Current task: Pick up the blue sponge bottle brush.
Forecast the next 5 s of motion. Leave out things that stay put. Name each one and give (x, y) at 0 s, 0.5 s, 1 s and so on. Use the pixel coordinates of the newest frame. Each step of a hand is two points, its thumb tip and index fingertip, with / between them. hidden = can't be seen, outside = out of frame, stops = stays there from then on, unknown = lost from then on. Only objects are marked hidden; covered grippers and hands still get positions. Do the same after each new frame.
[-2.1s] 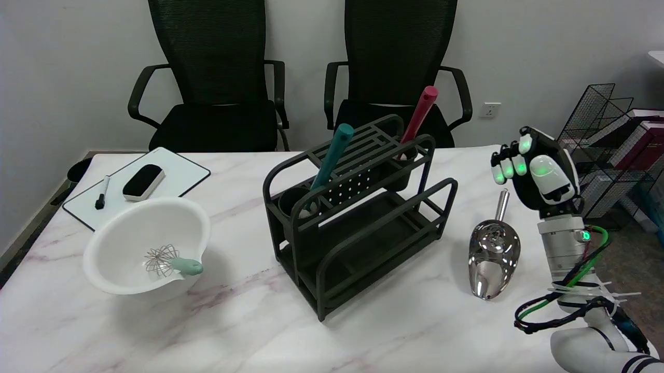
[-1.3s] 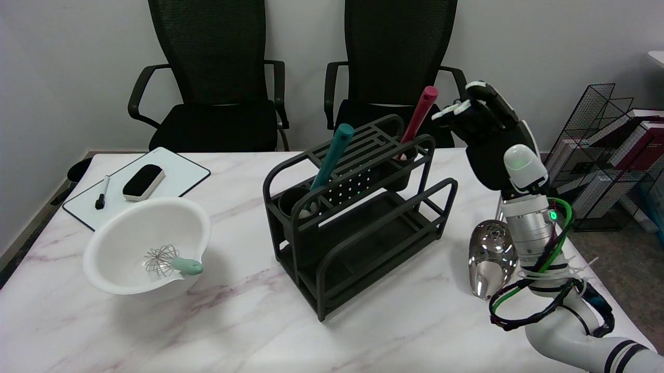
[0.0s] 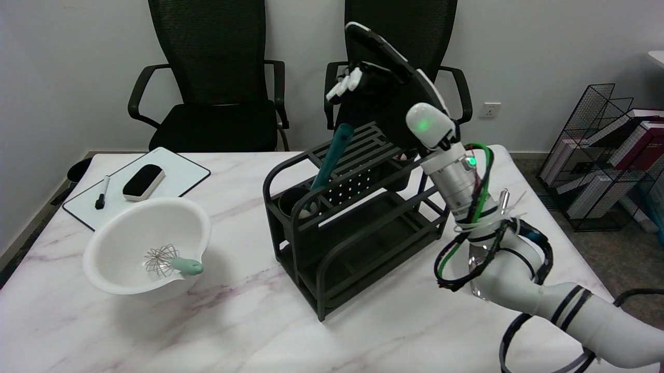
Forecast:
five-fingered robot hand: (418, 114)/(348, 25) (376, 105)/(327, 15) (368, 108)/(326, 19) (370, 120)/(329, 34) (370, 132)/(325, 50) (365, 142)/(319, 64) (360, 153)/(313, 77) (356, 160)/(307, 86) (353, 161)/(304, 93) (352, 159)/(303, 97) (348, 150)/(317, 116)

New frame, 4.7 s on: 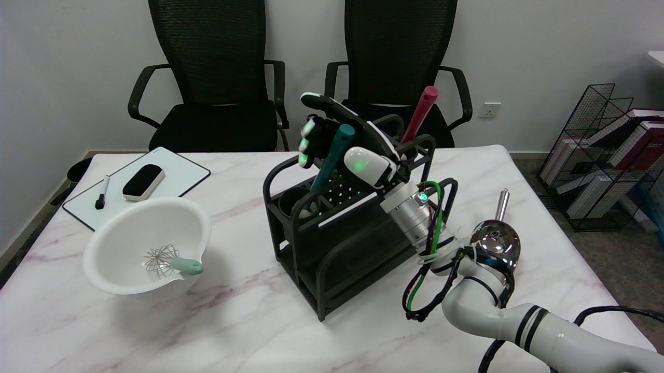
blue sponge bottle brush: (323, 176) (323, 177) (324, 176) (325, 177) (322, 173) (320, 169) (319, 165) (318, 161) (324, 148) (338, 125) (345, 114)
five-fingered robot hand: (351, 157)/(304, 98) (347, 144)/(328, 131) (328, 132)/(335, 142) (322, 124)/(343, 140) (319, 117)/(341, 134) (313, 110)/(336, 127) (303, 105)/(327, 118) (293, 100)/(319, 110) (296, 84)/(323, 94) (321, 51)/(349, 69) (350, 28)/(375, 46)

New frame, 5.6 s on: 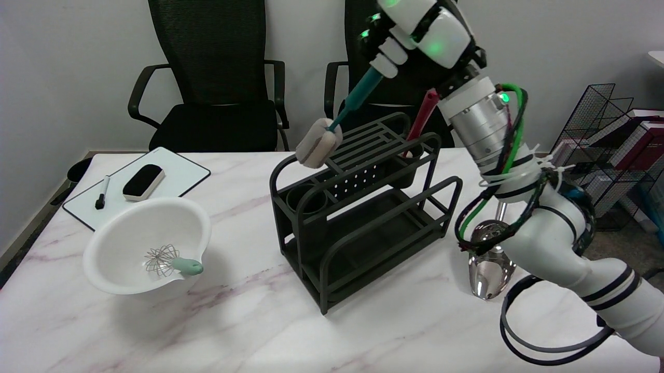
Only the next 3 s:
blue sponge bottle brush: (354, 102) (413, 128) (454, 148) (468, 158) (481, 168) (485, 168) (478, 160)
five-fingered robot hand: (385, 0)/(407, 18) (469, 39)/(475, 72) (529, 71)/(523, 113) (551, 90)/(542, 132) (574, 109)/(561, 152) (583, 111)/(570, 155) (578, 98)/(565, 143)

